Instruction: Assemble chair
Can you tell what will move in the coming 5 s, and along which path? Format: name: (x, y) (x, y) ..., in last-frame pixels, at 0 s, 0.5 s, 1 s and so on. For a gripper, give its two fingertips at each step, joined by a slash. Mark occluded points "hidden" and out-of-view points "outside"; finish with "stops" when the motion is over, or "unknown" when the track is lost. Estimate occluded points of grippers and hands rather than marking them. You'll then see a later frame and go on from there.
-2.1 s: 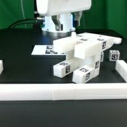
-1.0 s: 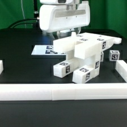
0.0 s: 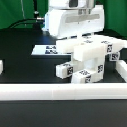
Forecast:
white chair assembly: (90, 58) (102, 60) (114, 63) stops
gripper: (71, 50)/(85, 46) (75, 53)/(91, 50) (82, 56)/(101, 53) (81, 56)/(100, 52) (89, 45)/(108, 43) (91, 46)/(109, 44) (104, 51)/(123, 50) (107, 53)/(126, 52) (109, 55)/outside (105, 55)/(123, 54) (106, 56)/(123, 56)

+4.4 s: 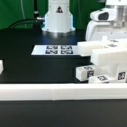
white cube nut with tags: hidden hidden hidden hidden hidden (114, 29) (115, 28) (119, 26) (120, 27) (122, 31) (124, 36)
gripper: (105, 56)/(123, 55) (105, 56)/(123, 56) (106, 57)/(122, 57) (109, 57)/(116, 57) (107, 49)/(115, 48) (109, 34)/(117, 33) (111, 28)/(120, 27) (112, 29)/(121, 28) (119, 30)/outside (117, 33)/(126, 32) (118, 39)/outside

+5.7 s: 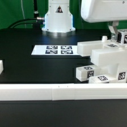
white cube nut with tags: (123, 37) (122, 36) (122, 38) (122, 40) (122, 40) (122, 40) (122, 40) (121, 41) (121, 41) (119, 41) (119, 41)
gripper: (118, 40)/outside (115, 39)/(125, 38) (116, 40)/(126, 39) (116, 42)/(126, 41) (116, 42)/(126, 41) (116, 42)/(126, 41) (115, 42)/(126, 42) (115, 42)/(126, 43) (118, 42)/outside (113, 42)/outside (107, 42)/outside

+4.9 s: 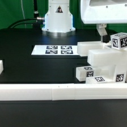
white chair assembly: (112, 64) (112, 64) (112, 64) (111, 64) (111, 64) (110, 64) (110, 64) (110, 64) (110, 64) (110, 64) (108, 64)
white cube nut with tags: (119, 41) (119, 41) (119, 41) (119, 41) (119, 41) (118, 41) (117, 42) stops
gripper: (108, 42)/outside (105, 42)/outside (106, 43)/outside (114, 43)/(124, 42) (112, 43)/(124, 43) (113, 44)/(124, 44) (113, 43)/(122, 45) (104, 42)/outside (102, 43)/outside (102, 43)/outside (107, 44)/(121, 43)

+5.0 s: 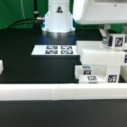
white chair assembly: (108, 64) (107, 64) (107, 64) (107, 64) (107, 64) (107, 64) (107, 64) (107, 64) (107, 64) (105, 64) (107, 65)
white cube nut with tags: (116, 41) (114, 42) (113, 42) (114, 42) (114, 42) (114, 42) (114, 42) (114, 42) (114, 42) (112, 43) (113, 44)
gripper: (107, 44)/(121, 43) (106, 44)/(117, 44) (105, 44)/(117, 44) (107, 44)/(118, 45) (109, 44)/(115, 45) (104, 43)/(122, 46) (99, 43)/outside (98, 43)/outside (101, 44)/(122, 44) (105, 45)/(118, 45) (106, 46)/(118, 47)

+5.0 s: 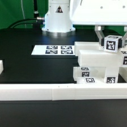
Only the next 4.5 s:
white cube nut with tags: (113, 44) (114, 44) (115, 45) (116, 45) (116, 45) (115, 45) (114, 45) (113, 44) stops
gripper: (106, 46)/(118, 47) (109, 46)/(119, 47) (110, 47)/(117, 48) (106, 45)/(125, 47) (102, 42)/outside (101, 44)/outside (101, 44)/(125, 44) (107, 44)/(118, 44) (104, 44)/(117, 45) (104, 44)/(117, 45)

